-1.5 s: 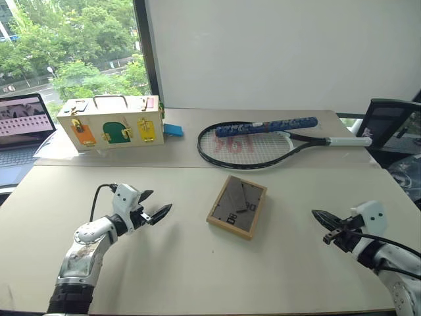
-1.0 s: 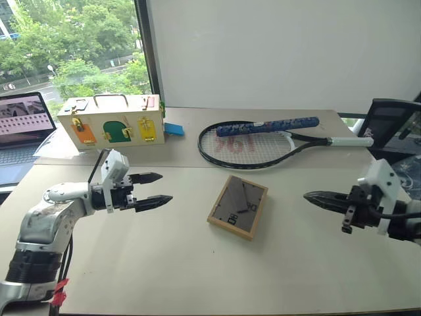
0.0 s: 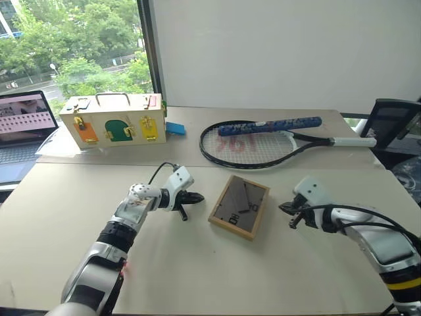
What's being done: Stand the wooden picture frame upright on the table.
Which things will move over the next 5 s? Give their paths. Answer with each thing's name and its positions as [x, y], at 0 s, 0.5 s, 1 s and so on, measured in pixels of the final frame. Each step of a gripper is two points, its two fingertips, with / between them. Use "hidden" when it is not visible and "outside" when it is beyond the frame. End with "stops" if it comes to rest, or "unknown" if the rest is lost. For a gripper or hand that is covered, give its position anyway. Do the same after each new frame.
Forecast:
wooden picture frame: [238, 207] [230, 212] [221, 216] [219, 219] [223, 220] [222, 218] [218, 218] [218, 218] [218, 218] [218, 217] [219, 212]
left gripper: [205, 198]/[201, 196] [200, 210]/[196, 208] [194, 222]/[191, 219] [191, 226]/[187, 222] [198, 216]/[196, 213] [197, 216]/[195, 213] [185, 222]/[182, 219] [177, 209]/[172, 198] [183, 219]/[179, 217] [208, 223]/[203, 222] [222, 224]/[216, 225]
right gripper: [278, 207]/[282, 205] [262, 208]/[265, 207] [246, 210]/[249, 208] [241, 216]/[244, 214] [249, 226]/[251, 224] [248, 230]/[251, 227] [261, 223]/[264, 221] [259, 213]/[262, 211] [256, 213]/[260, 211] [250, 226]/[254, 223] [241, 225]/[243, 223]

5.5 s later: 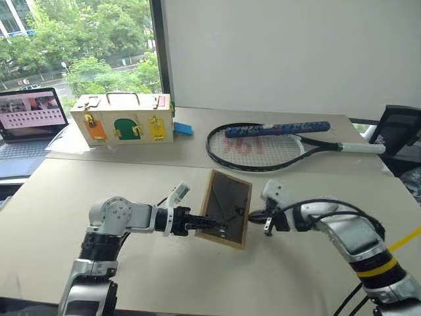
wooden picture frame: [225, 209] [232, 186] [234, 186] [234, 185] [230, 186] [237, 187] [239, 184] [244, 149] [243, 159] [233, 184] [234, 189]
left gripper: [221, 224]/[216, 226] [226, 200]/[221, 203] [228, 200]/[223, 203] [228, 198]/[223, 201] [224, 198]/[220, 201] [230, 199]/[225, 202] [232, 194]/[227, 197] [193, 192]/[184, 184] [186, 195]/[175, 180] [189, 201]/[178, 184] [189, 203]/[179, 186]
right gripper: [247, 218]/[250, 215] [241, 182]/[246, 173] [239, 189]/[247, 172] [241, 195]/[252, 171] [293, 202]/[303, 174] [254, 178]/[257, 154] [254, 173]/[253, 164] [248, 163]/[252, 161] [241, 184]/[246, 181] [234, 207]/[238, 204] [233, 213]/[238, 210]

